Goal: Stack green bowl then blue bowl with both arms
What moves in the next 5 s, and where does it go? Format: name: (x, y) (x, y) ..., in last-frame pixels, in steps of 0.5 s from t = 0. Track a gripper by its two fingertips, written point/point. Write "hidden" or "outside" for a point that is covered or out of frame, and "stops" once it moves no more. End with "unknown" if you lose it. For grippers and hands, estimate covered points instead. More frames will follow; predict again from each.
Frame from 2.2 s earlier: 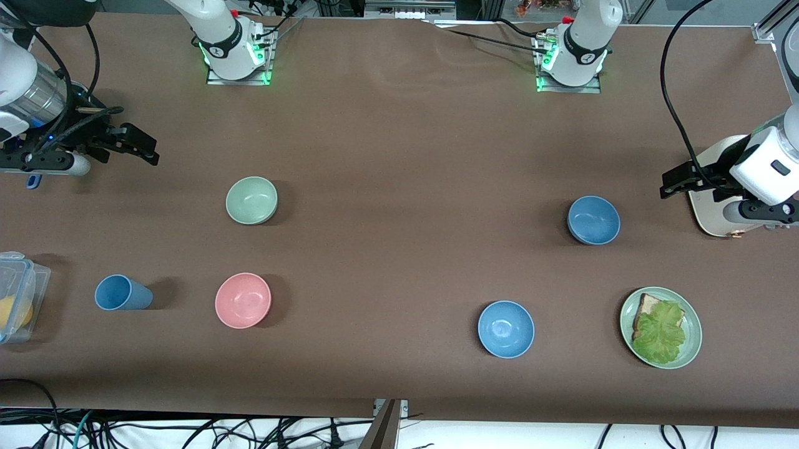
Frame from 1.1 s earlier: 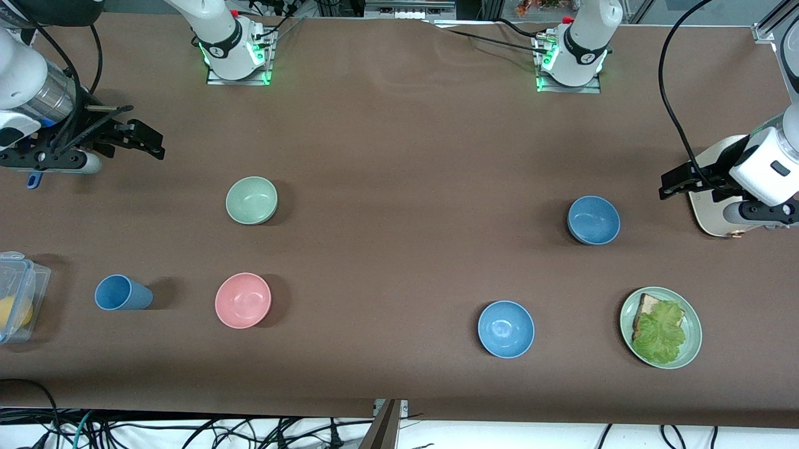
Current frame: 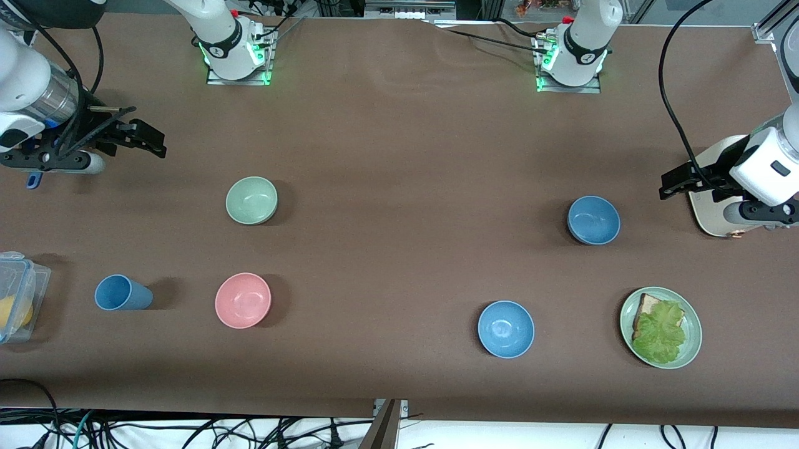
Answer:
green bowl: (251, 201) (251, 201) (251, 201) (251, 201) (251, 201) (261, 204) (302, 208) (353, 210) (391, 212) stops
robot's left gripper: (662, 191)/(711, 193) (662, 191)/(711, 193) (662, 191)/(711, 193) (662, 191)/(711, 193) (662, 191)/(711, 193) (662, 191)/(711, 193) (662, 191)/(711, 193) (660, 191)/(708, 193) (655, 194)/(704, 196) (643, 196)/(688, 197) (621, 201)/(658, 201)
robot's right gripper: (117, 152)/(162, 153) (120, 152)/(164, 153) (164, 184)/(202, 186) (194, 201)/(227, 202) (214, 207)/(240, 208) (234, 206)/(237, 206) (293, 201)/(294, 201) (365, 202)/(371, 204) (320, 208)/(349, 217) (172, 208)/(212, 212) (130, 173)/(171, 176)

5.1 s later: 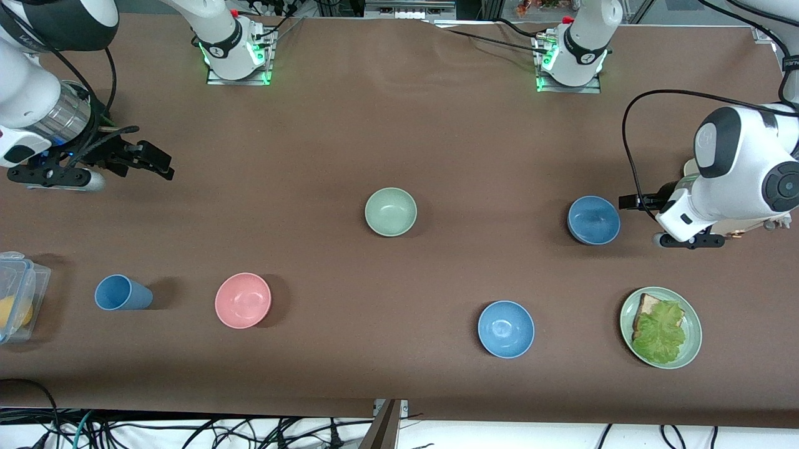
blue bowl: (593, 220) (593, 220) (593, 220) (582, 219) (528, 217) (474, 215) (418, 212) (394, 210) stops
robot's left gripper: (621, 203)/(658, 203) (613, 210)/(646, 212) (608, 220)/(640, 222) (614, 222)/(622, 223) (605, 224)/(607, 224) (516, 222)/(518, 222) (437, 210)/(439, 210) (413, 206)/(414, 206) (409, 207)/(418, 206) (418, 218)/(443, 216) (506, 231)/(546, 229)
robot's right gripper: (128, 173)/(169, 175) (126, 170)/(169, 172) (124, 163)/(168, 165) (119, 153)/(163, 155) (112, 155)/(156, 158) (105, 165)/(150, 168) stops

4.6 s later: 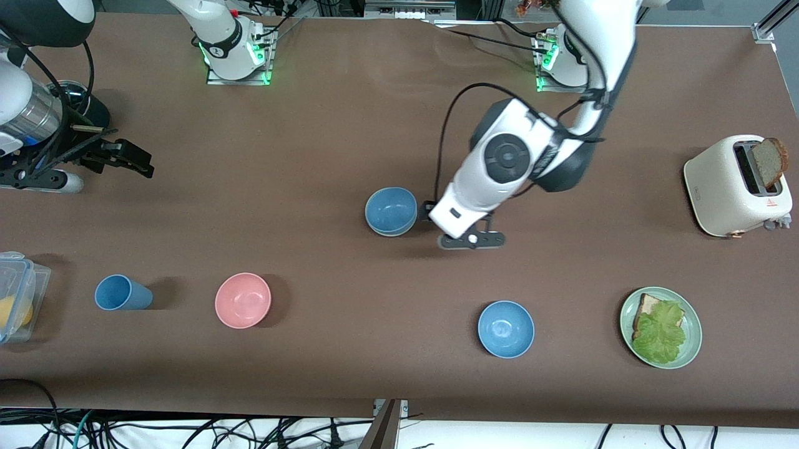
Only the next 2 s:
robot's left gripper: (430, 218)/(464, 217) (534, 233)/(575, 229) (620, 233)/(662, 226) (666, 216)/(709, 215) (668, 206)/(713, 205)

